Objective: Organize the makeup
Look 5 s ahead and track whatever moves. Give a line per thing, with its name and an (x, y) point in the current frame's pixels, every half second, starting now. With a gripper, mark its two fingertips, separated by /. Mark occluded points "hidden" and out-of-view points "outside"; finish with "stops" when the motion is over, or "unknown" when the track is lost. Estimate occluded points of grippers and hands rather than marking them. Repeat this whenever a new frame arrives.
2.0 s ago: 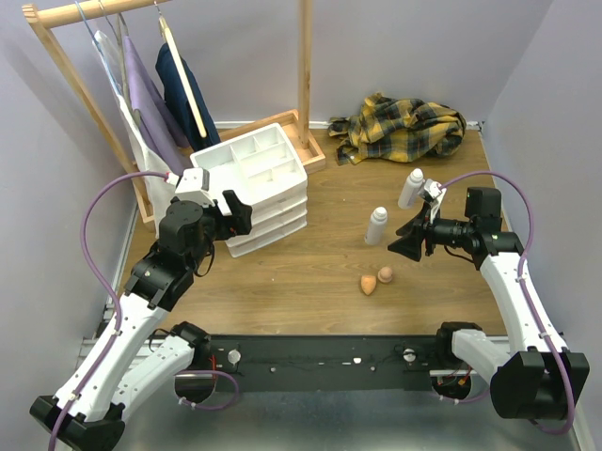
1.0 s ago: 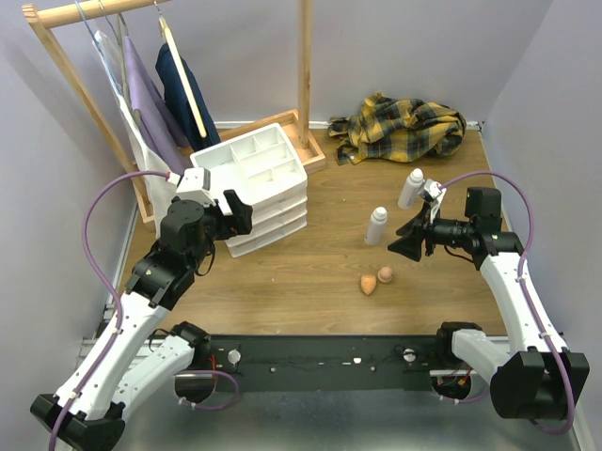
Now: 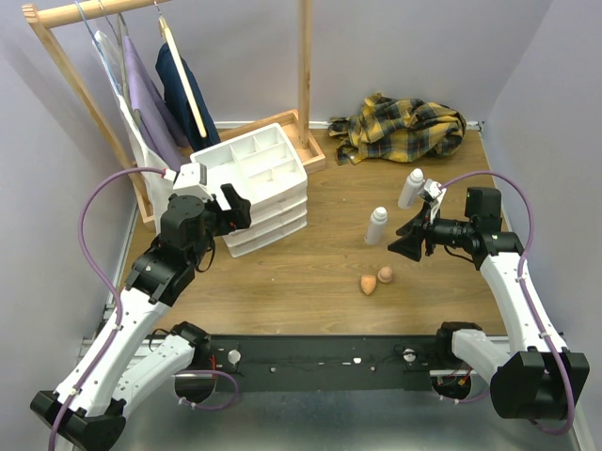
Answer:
white plastic drawer organizer: (255, 190) (255, 190) (255, 190) (255, 190) (257, 189) (264, 191) (267, 200) (263, 196) (262, 190) stops
clear plastic drawer: (261, 225) (261, 225) (261, 225) (261, 225) (262, 225) (269, 227) (274, 236) (276, 232) (280, 223) stops
robot's left gripper: (215, 206)/(247, 201) (214, 206)/(247, 201) (211, 206)/(244, 199) (202, 195)/(233, 185) (208, 192)/(223, 187) (218, 192)/(218, 192) (221, 201)/(221, 201) stops
robot's right gripper: (389, 246)/(397, 231) (389, 246)/(397, 231) (389, 246)/(397, 231) (389, 246)/(397, 231) (386, 248)/(392, 233) (369, 236)/(371, 220) (323, 250)/(321, 234) (298, 240)/(301, 232) (289, 229)/(291, 228) (285, 217)/(287, 217) (283, 214)/(285, 216)

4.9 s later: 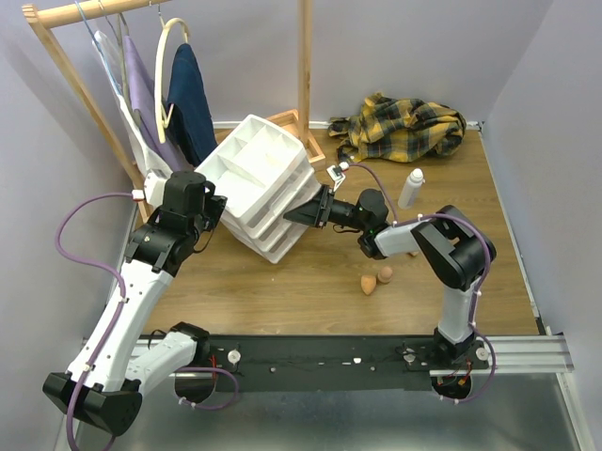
clear plastic drawer: (280, 220) (286, 218) (292, 216) (284, 223) (272, 232) stops
robot's left gripper: (223, 198)/(223, 198) (224, 193)/(224, 193) (220, 189)/(220, 189) (211, 190)/(211, 190) (202, 193)/(202, 193) (215, 200)/(215, 200) (216, 205)/(222, 200) (203, 211)/(236, 204) (250, 215)/(278, 230) (277, 231)/(301, 252) (282, 226)/(305, 248)
robot's right gripper: (283, 215)/(286, 216) (286, 213)/(286, 214) (290, 216)/(291, 216) (294, 219)/(294, 219) (290, 229)/(291, 229) (290, 233)/(290, 233) (296, 240)/(297, 234) (328, 234)/(327, 218) (366, 223)/(368, 204) (366, 234)/(367, 214) (366, 235)/(367, 215)

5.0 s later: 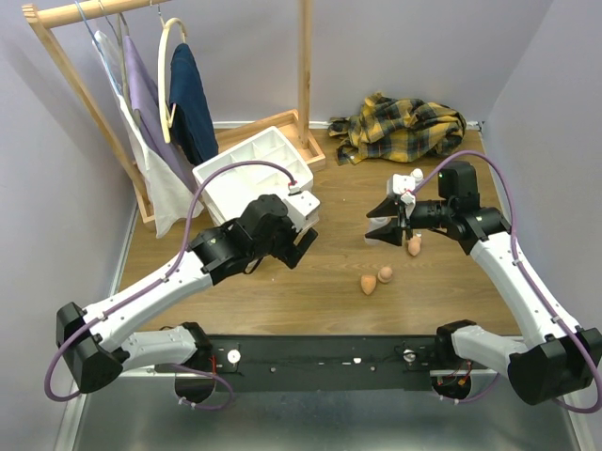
clear plastic drawer: (271, 230) (271, 230) (271, 230) (272, 231) (274, 232) (279, 236) stops
robot's left gripper: (282, 226)/(305, 248) (283, 224)/(306, 248) (290, 221)/(310, 243) (281, 224)/(296, 239) (288, 236)/(293, 240) (299, 240)/(301, 243) (286, 214)/(305, 234) (271, 208)/(297, 231) stops
robot's right gripper: (366, 235)/(367, 215) (365, 236)/(367, 216) (365, 236)/(366, 216) (365, 236)/(366, 216) (365, 236)/(366, 216) (365, 236)/(366, 216) (368, 236)/(370, 214) (374, 267)/(371, 233) (379, 271)/(376, 237) (382, 276)/(378, 253) (386, 273)/(384, 257)

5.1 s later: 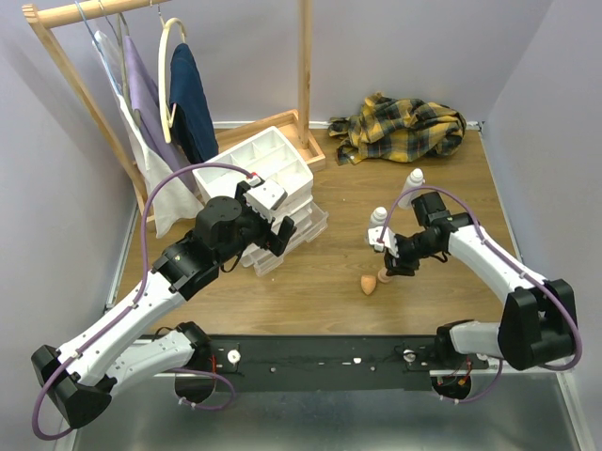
rounded peach makeup sponge: (385, 274) (383, 272) (380, 267) (363, 278) (350, 283) (346, 283) (345, 284) (343, 285) hidden hidden hidden
robot's left gripper: (268, 204)/(295, 227) (268, 204)/(295, 226) (273, 205)/(299, 229) (304, 224)/(321, 249) (326, 247)/(338, 270) (343, 274)/(348, 293) (347, 290)/(348, 295) (342, 285)/(342, 285) (303, 244)/(303, 244) (280, 231)/(283, 234) (268, 221)/(287, 238)
robot's right gripper: (387, 274)/(385, 259) (385, 272)/(385, 272) (382, 264)/(382, 264) (367, 275)/(367, 275) (355, 278)/(355, 278) (351, 280)/(351, 280) (351, 282)/(351, 282) (358, 294)/(343, 270) (362, 290)/(347, 257) (360, 285)/(348, 252) (361, 285)/(351, 252)

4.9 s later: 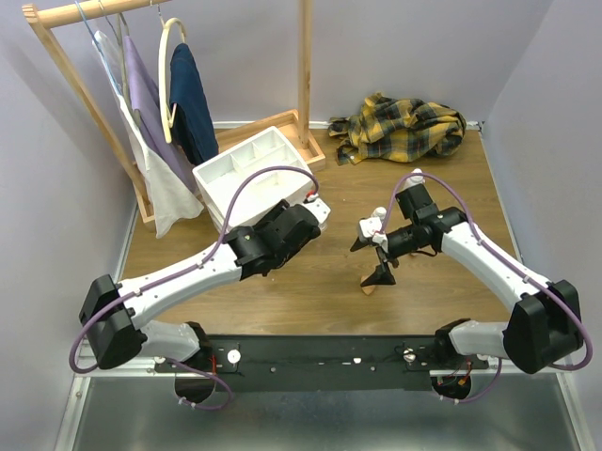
orange teardrop makeup sponge: (368, 285) (368, 285) (368, 285) (368, 285) (366, 285) (351, 282) stops
robot's left gripper: (270, 223)/(286, 239) (256, 211)/(285, 231) (258, 206)/(288, 225) (259, 207)/(289, 227) (264, 209)/(293, 229) (292, 217)/(314, 239) (309, 230)/(326, 253) (313, 235)/(328, 257) (319, 240)/(333, 262) (324, 247)/(337, 270) (328, 255)/(340, 277)
robot's right gripper: (360, 284)/(351, 251) (363, 287)/(354, 255) (362, 284)/(357, 269) (366, 285)/(363, 273) (360, 282)/(360, 282) (347, 277)/(347, 277) stops

